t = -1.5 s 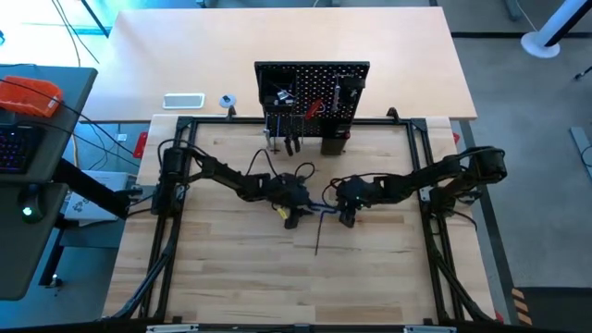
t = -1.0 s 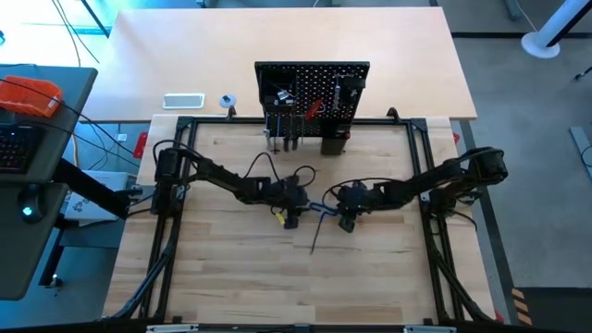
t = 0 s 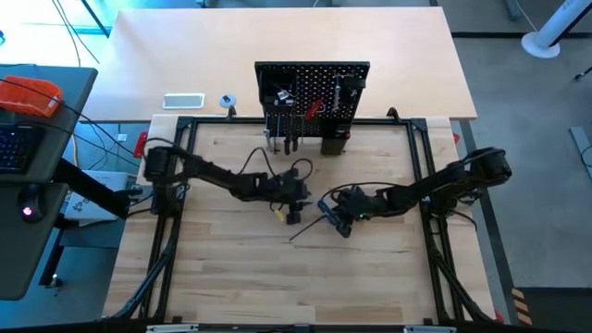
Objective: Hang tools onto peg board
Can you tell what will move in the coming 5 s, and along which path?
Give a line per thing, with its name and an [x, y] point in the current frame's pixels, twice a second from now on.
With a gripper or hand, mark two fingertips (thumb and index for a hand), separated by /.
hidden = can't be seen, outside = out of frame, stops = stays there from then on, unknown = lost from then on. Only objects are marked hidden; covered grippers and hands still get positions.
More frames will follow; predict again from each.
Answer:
robot's left gripper: [313, 195]/[314, 202] [304, 224]/[303, 231] [304, 225]/[304, 226] [306, 232]/[306, 234] [306, 230]/[306, 235] [305, 229]/[305, 229] [303, 227]/[303, 227] [302, 227]/[302, 227] [303, 228]/[303, 228] [307, 228]/[307, 228] [311, 221]/[311, 221]

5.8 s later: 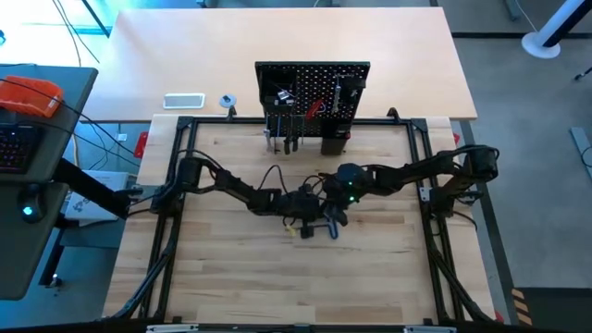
robot's left gripper: [323, 214]/[323, 215] [321, 216]/[321, 217] [294, 211]/[293, 220] [290, 225]/[290, 228] [292, 225]/[291, 227] [288, 230]/[288, 233] stops
robot's right gripper: [316, 218]/[315, 213] [331, 220]/[333, 216] [340, 228]/[343, 224] [340, 227]/[343, 224] [339, 227]/[342, 223] [339, 227]/[342, 223] [339, 225]/[342, 222] [338, 223]/[343, 218] [321, 230]/[326, 227] [342, 220]/[348, 216] [340, 234]/[347, 231]

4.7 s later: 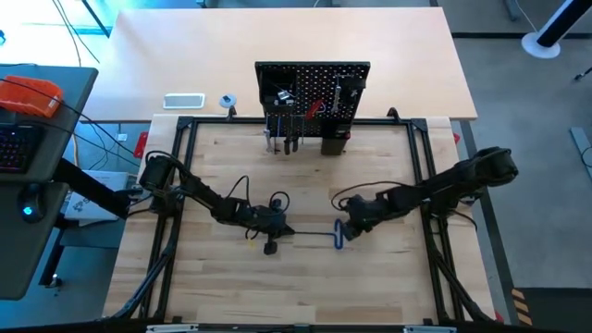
blue T-handle hex key: [327, 234] [326, 232] [327, 229] [328, 225] [335, 211] [350, 171] [339, 142] [327, 132] [324, 131] stops
robot's left gripper: [290, 232]/[290, 232] [290, 232]/[290, 232] [292, 233]/[292, 233] [291, 233]/[291, 233] [292, 226]/[292, 231] [290, 212]/[290, 219] stops
robot's right gripper: [345, 232]/[351, 229] [339, 234]/[346, 231] [323, 233]/[328, 231] [323, 231]/[323, 230] [332, 222]/[332, 222] [350, 172]/[350, 172] [340, 142]/[340, 142] [336, 131]/[336, 131] [332, 131]/[332, 131] [330, 131]/[330, 131] [333, 135]/[333, 135]

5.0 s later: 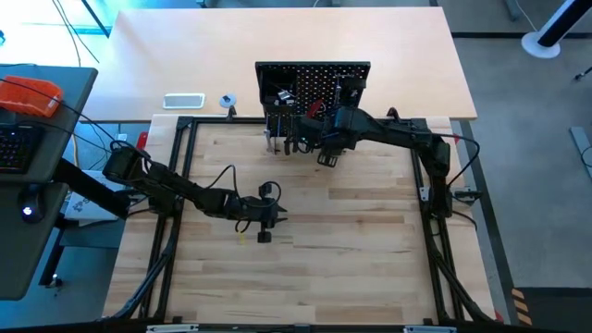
robot's left gripper: [287, 212]/[287, 218] [287, 212]/[287, 218] [287, 212]/[287, 218] [286, 212]/[286, 218] [286, 211]/[286, 217] [269, 186]/[270, 192] [249, 183]/[250, 189] [250, 185]/[250, 191] [249, 181]/[250, 187] [245, 165]/[246, 171] [239, 165]/[240, 169]
robot's right gripper: [333, 135]/[333, 135] [333, 134]/[333, 134] [334, 134]/[336, 129] [334, 137]/[336, 131] [335, 145]/[338, 138] [376, 144]/[381, 136] [405, 157]/[409, 150] [389, 181]/[392, 174] [367, 182]/[368, 175] [367, 160]/[368, 154] [383, 150]/[384, 144]

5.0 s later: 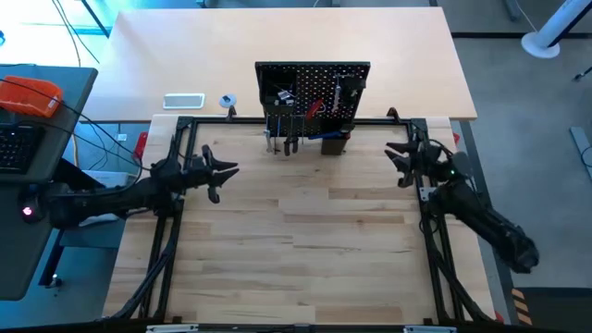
human hand: outside outside outside outside outside outside outside outside outside [0, 233]/[3, 216] [5, 216]/[15, 201]

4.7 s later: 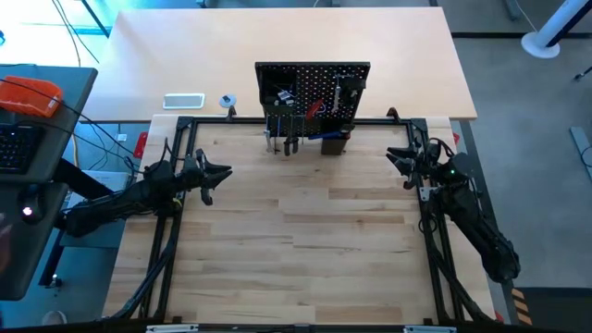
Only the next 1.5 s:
human hand: [0, 233]/[3, 216] [8, 204]/[23, 192] [15, 196]/[34, 186] [18, 195]/[35, 185]

